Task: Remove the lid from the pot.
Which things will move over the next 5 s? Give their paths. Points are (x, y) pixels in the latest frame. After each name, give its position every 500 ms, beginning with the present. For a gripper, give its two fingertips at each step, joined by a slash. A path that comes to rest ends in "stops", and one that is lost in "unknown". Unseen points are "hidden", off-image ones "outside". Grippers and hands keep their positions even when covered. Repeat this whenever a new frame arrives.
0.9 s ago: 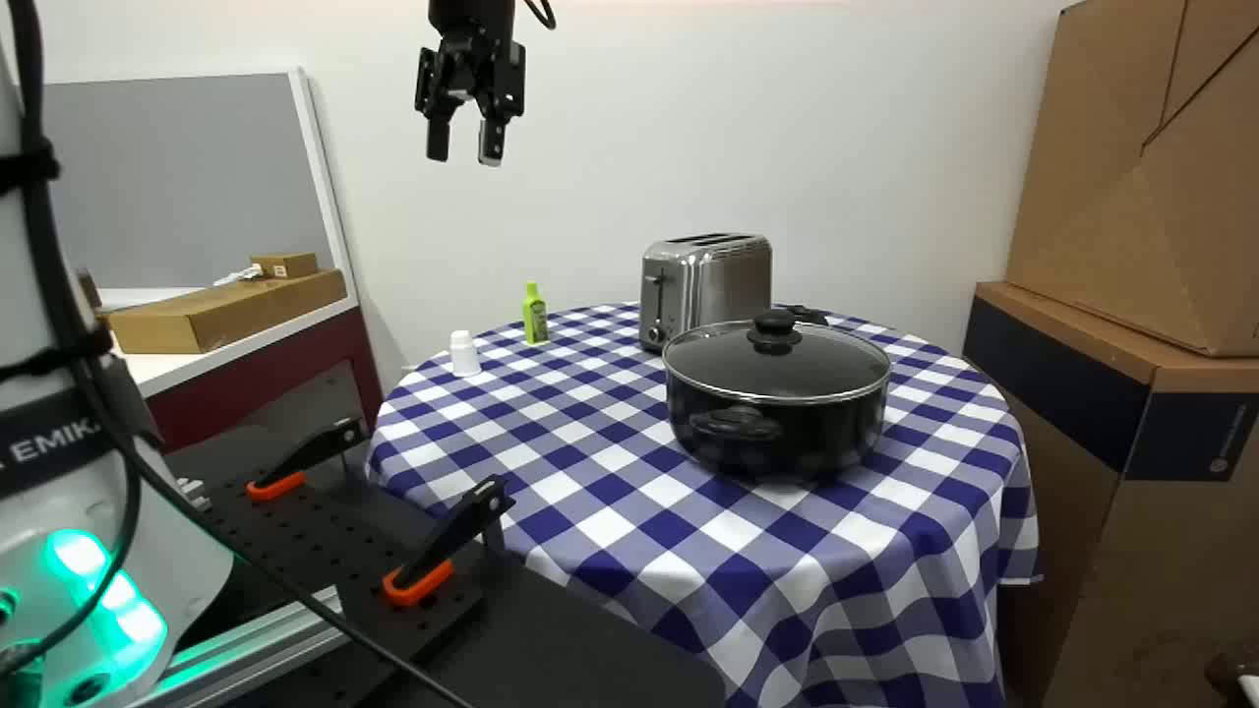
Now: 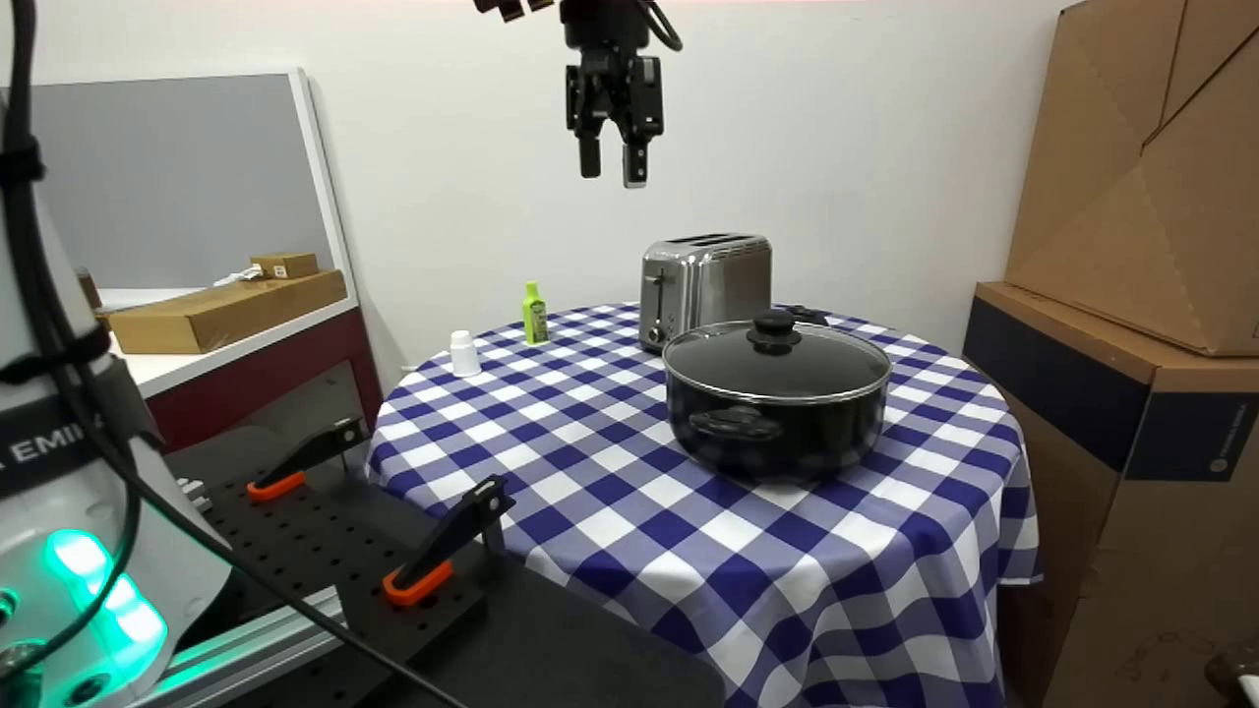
glass lid with black knob: (775, 358) (775, 358) (775, 358) (775, 358) (775, 358) (777, 356) (768, 351) (677, 292) (572, 240) (541, 314) (547, 346)
gripper: (638, 188)/(595, 180) (727, 249)/(686, 230) (777, 268)/(734, 251) (793, 279)/(749, 265) (792, 318)/(749, 303) (793, 333)/(765, 324) (787, 326)/(764, 318) (714, 259)/(689, 254) (598, 218)/(572, 216) (561, 293)/(536, 291) (568, 326)/(542, 323)

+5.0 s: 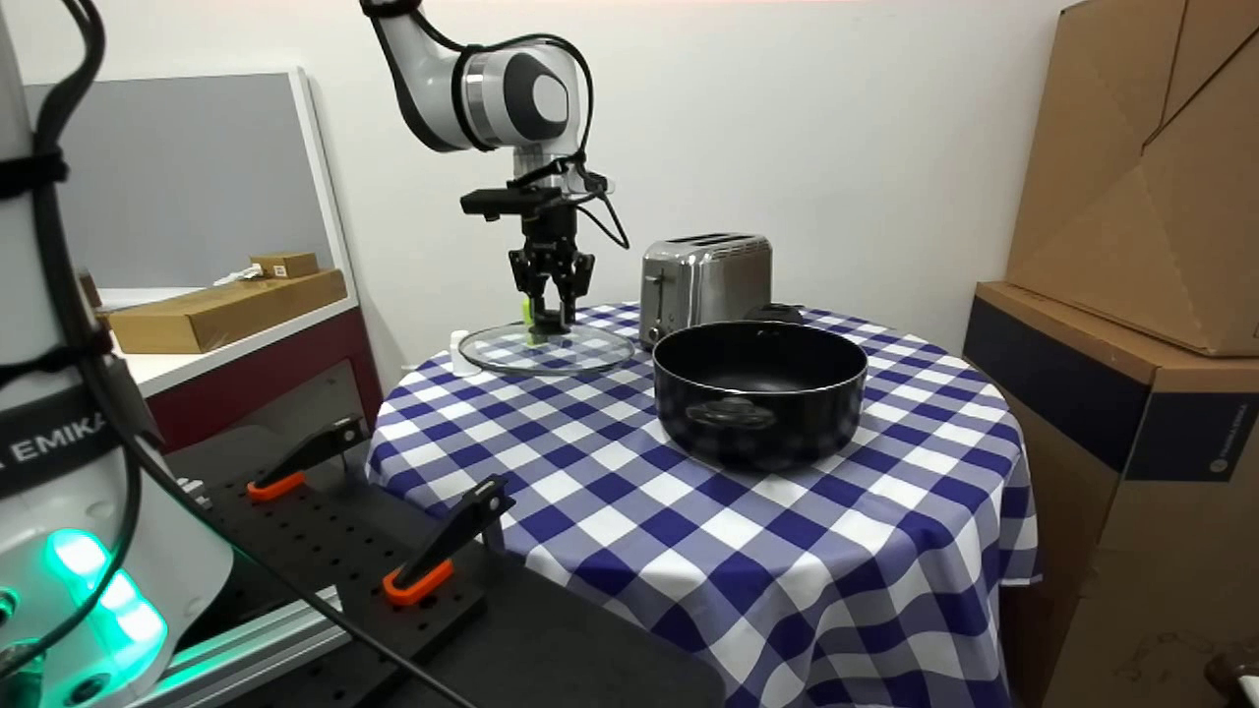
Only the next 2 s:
glass lid with black knob: (547, 346) (552, 385) (551, 394) (552, 405) (553, 407)
gripper: (568, 326)/(542, 323) (571, 364)/(545, 360) (569, 371)/(543, 368) (568, 383)/(542, 379) (571, 373)/(528, 364)

